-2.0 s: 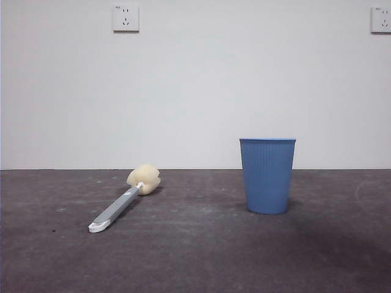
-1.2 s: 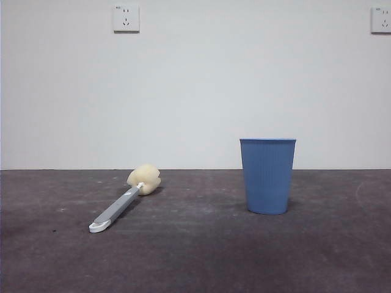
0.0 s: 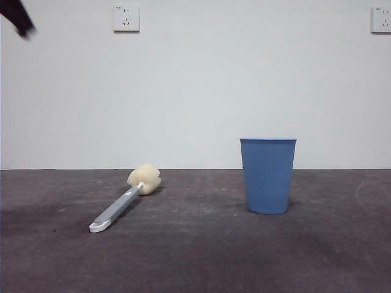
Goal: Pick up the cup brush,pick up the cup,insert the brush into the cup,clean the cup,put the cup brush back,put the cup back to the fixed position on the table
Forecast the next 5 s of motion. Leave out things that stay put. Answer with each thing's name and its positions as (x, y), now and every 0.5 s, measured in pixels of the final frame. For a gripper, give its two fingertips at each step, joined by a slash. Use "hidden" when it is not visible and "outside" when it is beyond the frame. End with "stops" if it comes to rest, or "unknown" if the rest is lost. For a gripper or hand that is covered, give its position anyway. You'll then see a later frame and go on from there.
sponge cup brush with grey handle: (128, 195) (128, 195) (131, 195) (139, 196) (136, 102) (104, 25) (97, 29) (96, 33) (98, 34) (108, 63) (149, 106)
blue ribbed plastic cup: (268, 175) (268, 175) (268, 175) (268, 175) (268, 175) (268, 175) (268, 175) (268, 175) (266, 169) (317, 121) (328, 129)
left gripper: (0, 52)/(29, 37) (80, 174)/(134, 173) (86, 216)/(129, 221) (98, 219)/(111, 223) (92, 116)/(108, 121) (52, 39)/(63, 43) (38, 43)/(48, 47) (32, 46)/(40, 50) (29, 47)/(38, 51) (0, 70)/(6, 75) (0, 106)/(8, 112)
right gripper: outside outside outside outside outside (270, 125)/(327, 146) (243, 158)/(297, 167) (238, 158)/(289, 166) (243, 156)/(283, 161) (291, 125)/(318, 105) (321, 153)/(323, 109)

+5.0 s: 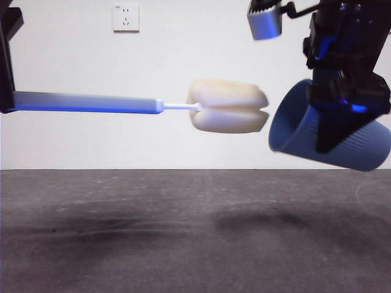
sponge cup brush with grey handle: (148, 106) (158, 111) (164, 130) (178, 145) (173, 147) (176, 146) (184, 151) (126, 133) (105, 111) (113, 137) (121, 181)
blue ribbed plastic cup: (328, 128) (312, 142) (291, 141) (282, 148) (282, 153) (284, 154) (293, 153) (316, 152) (315, 107) (311, 44) (313, 27)
left gripper: (0, 106)/(7, 112) (4, 110)/(11, 116) (27, 130)/(33, 136) (68, 146)/(73, 153) (52, 140)/(57, 148) (49, 140)/(54, 147) (86, 151)/(90, 158) (26, 123)/(27, 130) (21, 109)/(26, 114) (63, 150)/(73, 156) (84, 199)/(97, 205)
right gripper: (321, 151)/(324, 108) (311, 170)/(301, 121) (293, 172)/(281, 121) (288, 181)/(270, 127) (289, 186)/(267, 131) (291, 186)/(269, 131) (296, 185)/(279, 131) (310, 181)/(306, 132) (294, 118)/(322, 90) (282, 29)/(330, 28) (284, 0)/(334, 11)

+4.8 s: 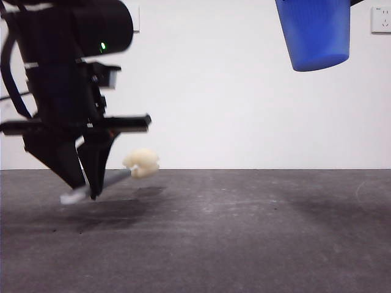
sponge cup brush with grey handle: (120, 175) (122, 191) (123, 197) stops
blue ribbed plastic cup: (315, 26) (309, 28) (263, 59) (255, 126) (265, 163) (265, 175) stops
left gripper: (82, 192)/(95, 198) (87, 211)/(102, 217) (85, 178)/(120, 178) (34, 66)/(80, 53) outside outside outside (0, 27)/(4, 10) outside outside outside
right gripper: (287, 0)/(336, 10) (279, 0)/(329, 12) (235, 42)/(284, 53) (230, 115)/(274, 121) (241, 152)/(283, 155) (240, 164)/(285, 167) (246, 156)/(301, 160) (327, 80)/(363, 99) (369, 29)/(390, 56) (370, 21)/(390, 49) (370, 21)/(390, 49)

